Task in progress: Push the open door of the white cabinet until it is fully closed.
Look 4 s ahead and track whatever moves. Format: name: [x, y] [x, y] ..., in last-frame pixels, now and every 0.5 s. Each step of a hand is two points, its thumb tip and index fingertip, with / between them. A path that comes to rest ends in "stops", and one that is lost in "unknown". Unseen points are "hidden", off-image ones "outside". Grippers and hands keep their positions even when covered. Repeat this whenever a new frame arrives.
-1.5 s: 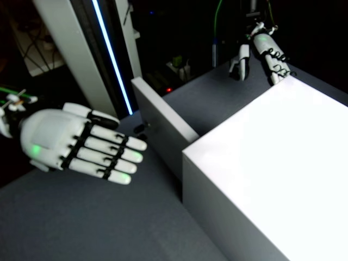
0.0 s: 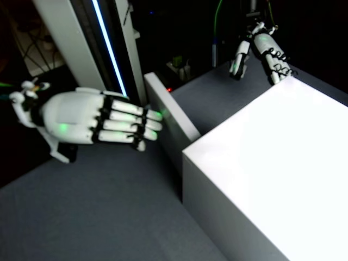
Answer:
white cabinet door: [173, 130] [185, 126] [199, 123] [214, 119] hidden hidden hidden hidden hidden
left robot hand: [129, 100]/[162, 116] [141, 101]/[176, 113] [158, 100]/[191, 108] [174, 100]/[206, 103] [184, 102]/[218, 103] [191, 105]/[227, 108] [189, 98]/[228, 101] [164, 93]/[204, 98] [146, 93]/[186, 105]
right robot hand: [233, 76]/[276, 83] [235, 75]/[279, 82] [238, 75]/[281, 81] [242, 75]/[284, 80] [243, 75]/[285, 79] [243, 75]/[286, 79] [243, 75]/[286, 77] [244, 74]/[289, 74] [245, 74]/[291, 72]

